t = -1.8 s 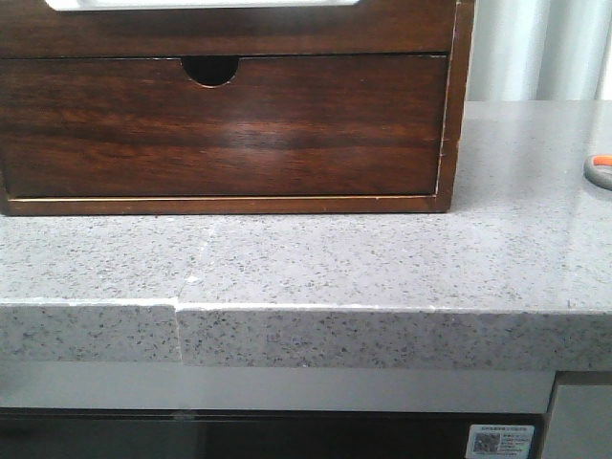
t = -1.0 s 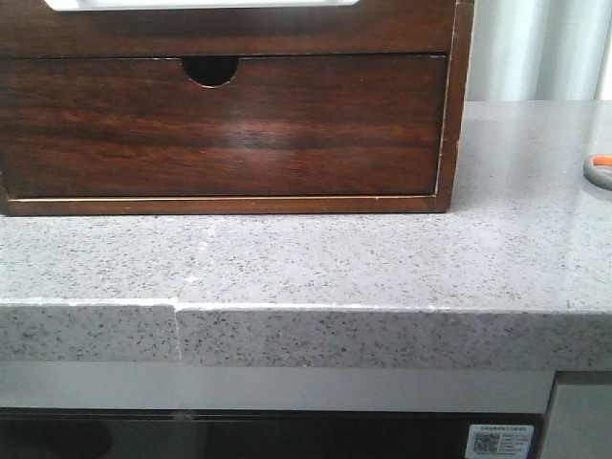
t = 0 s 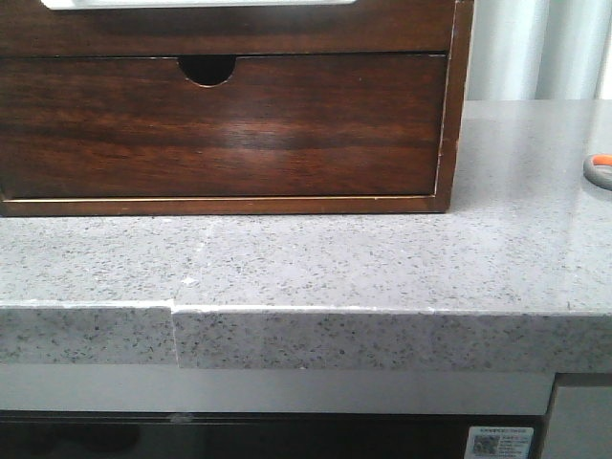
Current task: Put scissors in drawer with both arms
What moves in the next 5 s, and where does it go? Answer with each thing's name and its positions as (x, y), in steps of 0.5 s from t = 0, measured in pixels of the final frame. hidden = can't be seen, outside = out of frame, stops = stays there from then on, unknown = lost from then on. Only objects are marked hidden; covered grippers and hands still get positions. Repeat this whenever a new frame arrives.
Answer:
wooden drawer with white handle: (226, 27) (226, 27) (226, 27) (226, 27) (229, 26) (234, 27) (239, 30) (245, 32) stops

